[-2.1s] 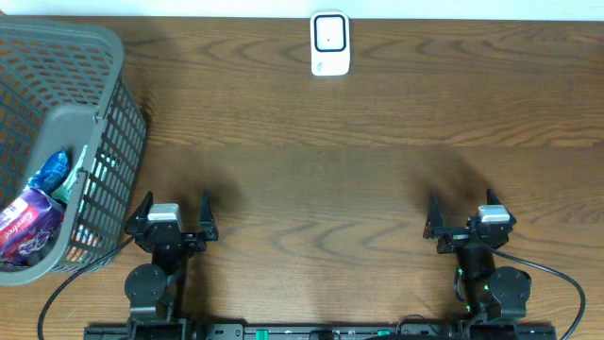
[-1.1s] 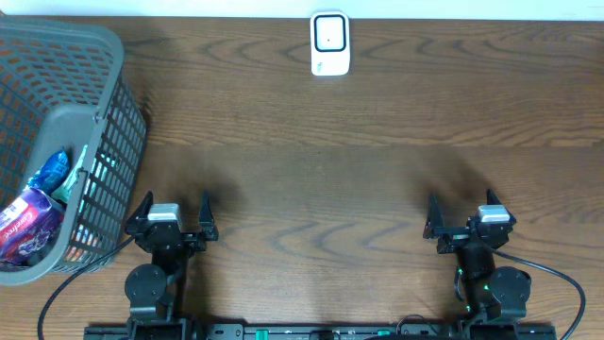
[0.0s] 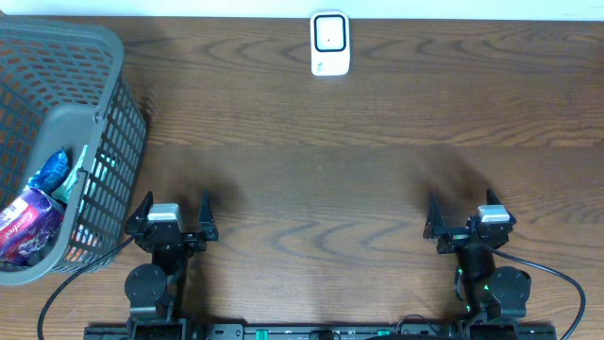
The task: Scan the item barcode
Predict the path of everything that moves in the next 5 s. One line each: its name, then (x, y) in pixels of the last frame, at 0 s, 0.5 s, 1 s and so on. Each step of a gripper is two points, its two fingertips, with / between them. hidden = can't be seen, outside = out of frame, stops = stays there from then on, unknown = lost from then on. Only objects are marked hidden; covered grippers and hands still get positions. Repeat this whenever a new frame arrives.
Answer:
red and purple packet: (26, 227) (26, 227) (26, 227) (26, 227) (26, 227) (26, 227) (26, 227) (26, 227) (27, 193) (74, 96) (205, 38)
mint green packet: (81, 174) (81, 174) (81, 174) (81, 174) (81, 174) (81, 174) (81, 174) (81, 174) (95, 163) (106, 154) (106, 154)
robot's left gripper: (153, 193)/(204, 192) (153, 193)/(204, 192) (195, 181)/(232, 197) (164, 150)/(215, 190) (64, 51)/(137, 40) outside/(12, 105) (1, 218)/(39, 177) (24, 216)/(50, 188) (48, 198)/(50, 195) outside (246, 44)/(250, 44)

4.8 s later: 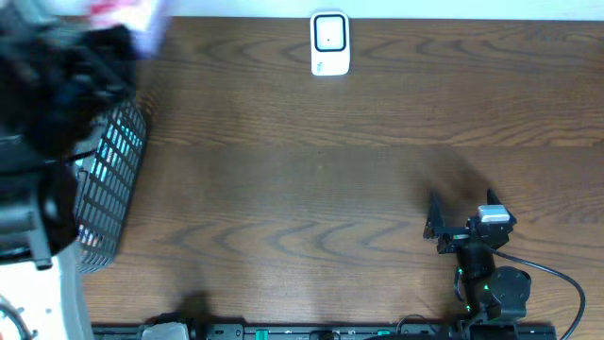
red and purple packet: (127, 16) (295, 63) (327, 123) (332, 147) stops
blue Oreo pack: hidden (41, 190) (41, 190) hidden (41, 190) (41, 190) (41, 190) (43, 191) (47, 190) (39, 162) (81, 91)
robot's left gripper: (132, 32)/(136, 30) (305, 69)/(309, 69) (320, 112)/(360, 112) (174, 42)/(234, 30) outside/(20, 75) outside/(23, 140) (11, 176)/(48, 145) (24, 175)/(66, 160) (33, 183)/(74, 171) (49, 172)/(51, 170) (11, 45)/(13, 42)

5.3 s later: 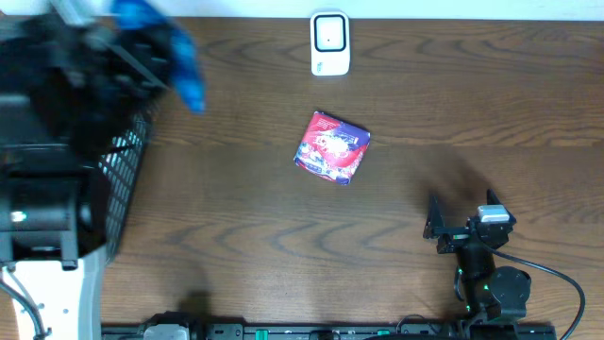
blue Oreo pack: (168, 45) (271, 128) (286, 147) stops
mint green packet: (106, 154) (106, 154) (106, 154) hidden hidden (106, 154) (106, 154) (106, 154) (102, 158) (93, 168) (85, 177)
robot's left gripper: (185, 31)/(187, 30) (271, 111)/(274, 110) (272, 137)/(306, 129) (174, 79)/(232, 67) (5, 125)/(57, 76) outside outside/(14, 112) (47, 173)/(81, 137) (83, 178)/(113, 148) (109, 153)/(110, 152) (60, 130)/(61, 129)

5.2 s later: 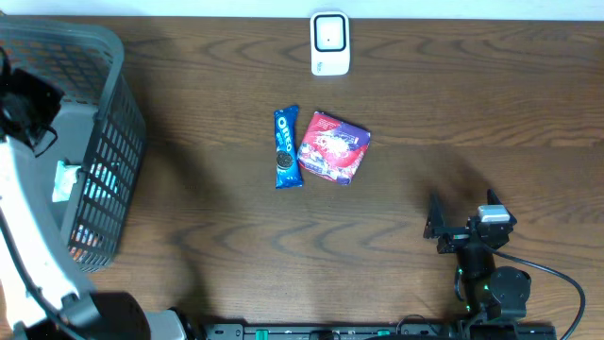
mint green packet: (81, 181) (81, 181) (81, 181) (81, 181) (81, 181) (64, 146) (43, 91) (211, 74) (292, 107) (285, 126) (279, 146)
robot's left gripper: (43, 104)/(44, 102) (68, 53)/(69, 51) (20, 98)/(51, 57) (45, 164)/(69, 121) (73, 188)/(97, 156) (81, 177)/(83, 175) (18, 79)/(20, 75) (208, 55)/(212, 54) (294, 95)/(298, 94) (238, 111)/(242, 111) (260, 142)/(263, 142)

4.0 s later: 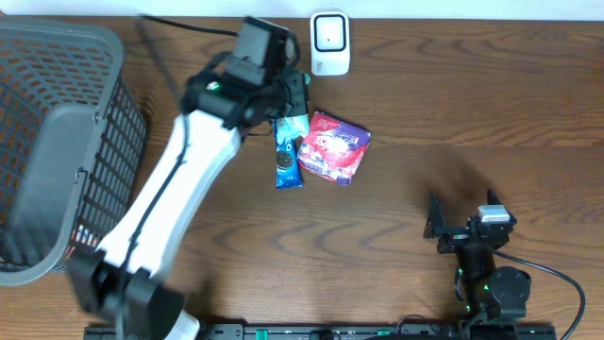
red and purple packet: (333, 147) (335, 147) (337, 147) (350, 147) (359, 147) stops
blue Oreo pack: (287, 147) (291, 148) (295, 149) (309, 152) (318, 154) stops
mint green packet: (292, 107) (285, 126) (279, 146) (288, 156) stops
small orange packet: (82, 244) (82, 244) (82, 244) (82, 244) (82, 244) (82, 244) (82, 244) (82, 244) (82, 244) (77, 235) (70, 220)
robot's left gripper: (294, 95)/(298, 94) (238, 111)/(242, 111) (260, 142)/(263, 142) (296, 147)/(302, 147) (255, 125)/(279, 121) (111, 58)/(146, 36) outside/(15, 134) (54, 226)/(60, 178) (56, 242)/(61, 197) (71, 251)/(76, 227) (74, 227)/(74, 225)

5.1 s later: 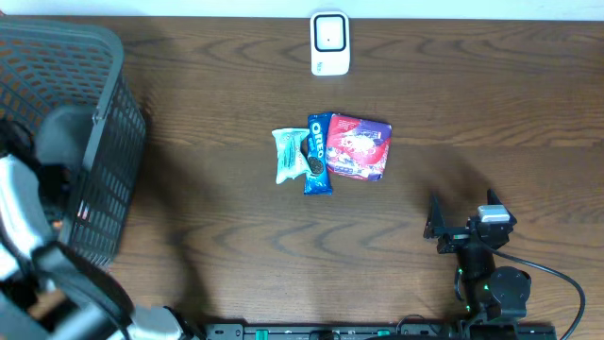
small orange packet: (68, 217) hidden hidden hidden (265, 147) stops
robot's left gripper: (62, 210)/(62, 207) (49, 94)/(50, 91) (255, 83)/(257, 84) (264, 134)/(273, 136) (235, 114)/(283, 121) (211, 148)/(262, 157) stops
robot's right gripper: (433, 194)/(485, 190) (433, 194)/(485, 190) (433, 194)/(485, 190) (433, 194)/(485, 190) (433, 194)/(485, 190) (433, 194)/(485, 190) (414, 200)/(457, 188) (416, 214)/(449, 181) (395, 159)/(429, 153) (387, 145)/(413, 156) (392, 134)/(429, 146)

